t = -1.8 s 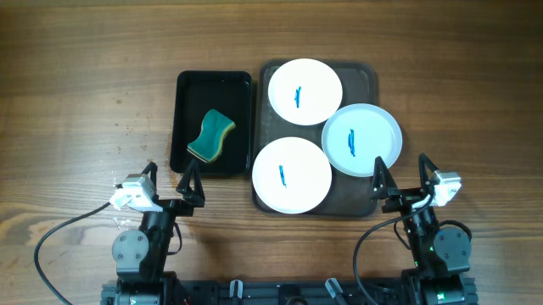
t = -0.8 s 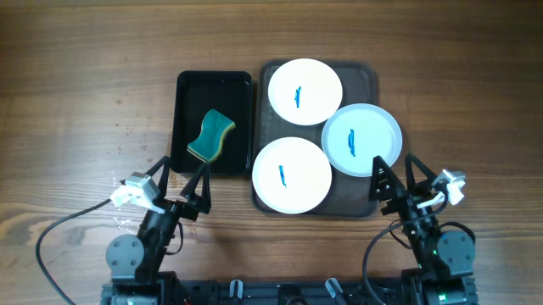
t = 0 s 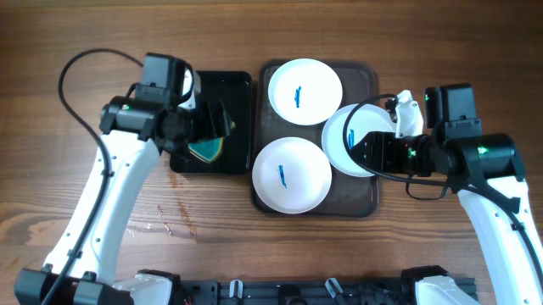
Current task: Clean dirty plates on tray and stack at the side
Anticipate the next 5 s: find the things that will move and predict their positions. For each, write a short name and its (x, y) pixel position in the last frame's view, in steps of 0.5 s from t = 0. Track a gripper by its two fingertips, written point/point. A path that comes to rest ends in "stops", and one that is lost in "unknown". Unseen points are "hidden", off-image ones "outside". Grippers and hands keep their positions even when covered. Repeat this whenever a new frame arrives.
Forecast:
green and yellow sponge: (211, 136) (211, 137) (211, 139) (212, 138) (211, 137) (211, 134) (211, 133) (210, 134) (217, 130) (218, 122) (236, 125)
robot's left gripper: (192, 134)/(229, 124) (197, 132)/(224, 128) (197, 138)/(223, 134) (191, 153)/(225, 147) (197, 155)/(226, 127) (199, 143)/(217, 125) (190, 137)/(221, 128) (208, 137)/(221, 123) (217, 131)/(217, 131) (213, 128)/(213, 128) (221, 125)/(221, 125)
robot's right gripper: (353, 152)/(375, 153) (336, 175)/(353, 177) (340, 168)/(358, 171) (340, 169)/(359, 174) (340, 170)/(361, 175) (340, 174)/(362, 179) (340, 174)/(362, 179) (339, 174)/(362, 179) (340, 172)/(362, 177) (340, 176)/(361, 180) (325, 177)/(333, 178)

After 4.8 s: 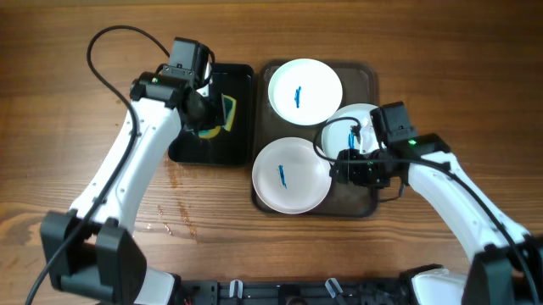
green and yellow sponge: (216, 115) (265, 141) (283, 166) (300, 173) (287, 174) (290, 140) (270, 126) (218, 123) (204, 123) (206, 131) (206, 132)
pinkish white plate: (292, 175) (293, 172) (291, 172) (295, 173) (291, 165) (299, 153) (295, 162) (293, 168) (294, 169) (303, 166) (274, 115)
pale blue plate: (361, 140) (363, 139) (363, 139) (366, 137) (367, 136) (378, 132) stops
white plate: (305, 91) (305, 91) (305, 91) (305, 91) (305, 88) (311, 80) stops
robot's left gripper: (212, 118)/(212, 118) (263, 141)/(263, 141) (279, 167)/(279, 167) (302, 178)/(302, 178) (275, 178)/(275, 178) (299, 145)/(299, 145) (276, 150)/(276, 150) (201, 111)/(201, 111) (204, 123)/(204, 123) (191, 135)/(228, 124) (122, 150)/(155, 120)
robot's right gripper: (331, 173)/(350, 177) (329, 176)/(329, 176) (327, 177)/(328, 177) (331, 179)/(331, 179) (325, 178)/(325, 178) (331, 173)/(331, 173) (329, 174)/(329, 174) (329, 173)/(330, 173) (330, 173)/(330, 173) (334, 178)/(334, 178) (331, 108)/(331, 108)

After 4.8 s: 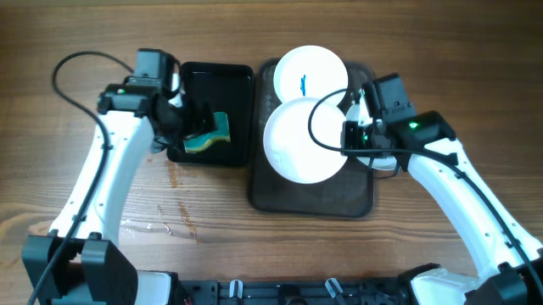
pinkish white plate: (306, 140) (225, 78) (218, 73) (274, 63) (401, 85) (457, 132) stops
pale blue plate: (379, 133) (379, 133) (379, 133) (379, 133) (379, 133) (379, 133) (352, 141) (315, 160) (306, 157) (304, 150) (304, 150)
robot's left gripper: (174, 138)/(214, 123) (90, 174)/(117, 136) (90, 174)/(117, 136) (90, 174)/(117, 136) (90, 174)/(117, 136) (90, 174)/(117, 136) (90, 174)/(117, 136) (90, 174)/(117, 136) (117, 162)/(137, 123) (145, 144)/(175, 115) (173, 131)/(201, 116)
robot's right gripper: (347, 141)/(348, 141) (266, 65)/(267, 65) (242, 57)/(242, 57) (251, 82)/(251, 82) (491, 122)/(492, 123) (408, 131)/(429, 145) (399, 162)/(399, 162) (331, 168)/(342, 174) (338, 149)/(345, 147) (333, 154)/(347, 154) (338, 148)/(338, 148)

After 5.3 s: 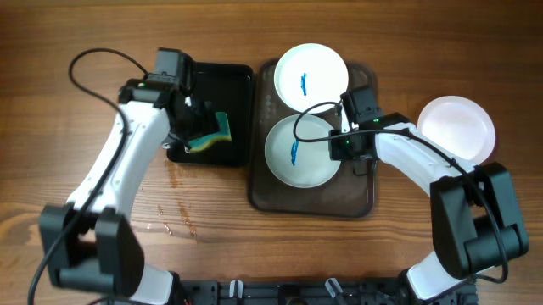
green and yellow sponge: (206, 132) (207, 134) (219, 125) (281, 135) (291, 153) (280, 158) (309, 145) (293, 133) (315, 138) (301, 141) (304, 147)
robot's left gripper: (182, 136)/(213, 126) (205, 131)/(206, 131) (212, 122)/(213, 122) (293, 136)/(294, 136) (282, 149)/(282, 149) (280, 167)/(280, 167) (318, 146)/(318, 146) (278, 130)/(279, 130) (314, 139)/(314, 139) (296, 132)/(296, 132) (271, 144)/(271, 144)
robot's right gripper: (338, 151)/(339, 151) (338, 153)/(338, 153) (338, 155)/(338, 155) (338, 155)/(338, 155) (334, 157)/(334, 157) (334, 157)/(334, 157) (337, 156)/(337, 156) (335, 157)/(336, 157) (337, 160)/(337, 160) (334, 161)/(334, 161) (333, 161)/(333, 161)

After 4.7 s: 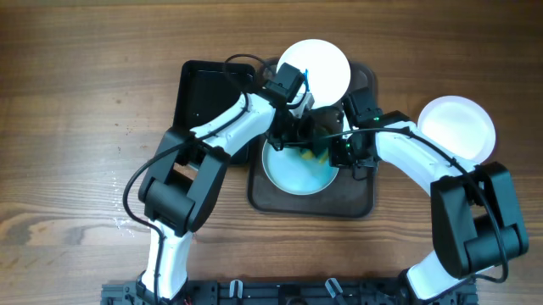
green and yellow sponge: (316, 147) (294, 147) (281, 139) (242, 130) (210, 124) stops
pale blue plate: (300, 158) (298, 159) (300, 162) (306, 143) (288, 115) (222, 77) (237, 79) (321, 99) (406, 118) (456, 130) (456, 130)
white plate: (313, 74) (313, 74) (313, 74) (313, 74) (313, 74) (313, 74) (313, 74) (313, 74) (313, 74) (316, 86) (323, 117)
robot's left gripper: (312, 146)/(312, 146) (289, 145)/(289, 145) (275, 143)/(276, 143) (196, 127)/(213, 123) (132, 120)/(170, 98) (122, 122)/(159, 99) stops
robot's right gripper: (337, 162)/(337, 162) (334, 162)/(335, 162) (337, 163)/(337, 163) (337, 165)/(337, 165) (336, 93)/(336, 93) (242, 52)/(242, 52) (234, 55)/(234, 54) (417, 82)/(418, 82) (463, 80)/(479, 95) (343, 67)/(363, 67) (366, 84)/(366, 84)

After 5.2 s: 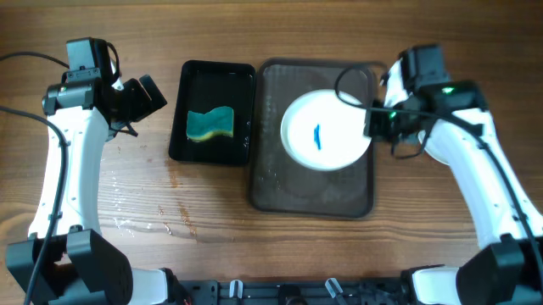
green and yellow sponge: (210, 124) (210, 124) (210, 130) (210, 138) (220, 125) (271, 123) (293, 147) (297, 165) (324, 167) (319, 147) (296, 146)
white plate: (326, 130) (302, 159) (297, 165) (297, 165) (298, 164) (305, 159) (307, 155) (304, 158) (311, 157) (310, 151) (302, 155)
robot's left gripper: (122, 122)/(159, 99) (152, 134)/(186, 111) (197, 130)/(224, 122) (204, 138)/(204, 138) (204, 122)/(205, 122) (278, 129)/(278, 129) (278, 156)/(278, 156) (309, 171)/(309, 171) (327, 165)/(328, 165) (298, 144)/(298, 144) (298, 150)/(298, 150)
robot's right gripper: (365, 132)/(365, 132) (345, 147)/(357, 148) (344, 150)/(359, 150) (345, 153)/(359, 152) (334, 169)/(350, 170) (341, 165)/(342, 165) (338, 166)/(339, 166) (341, 166)/(342, 166) (348, 165)/(349, 165) (342, 165)/(342, 165) (340, 166)/(340, 166)

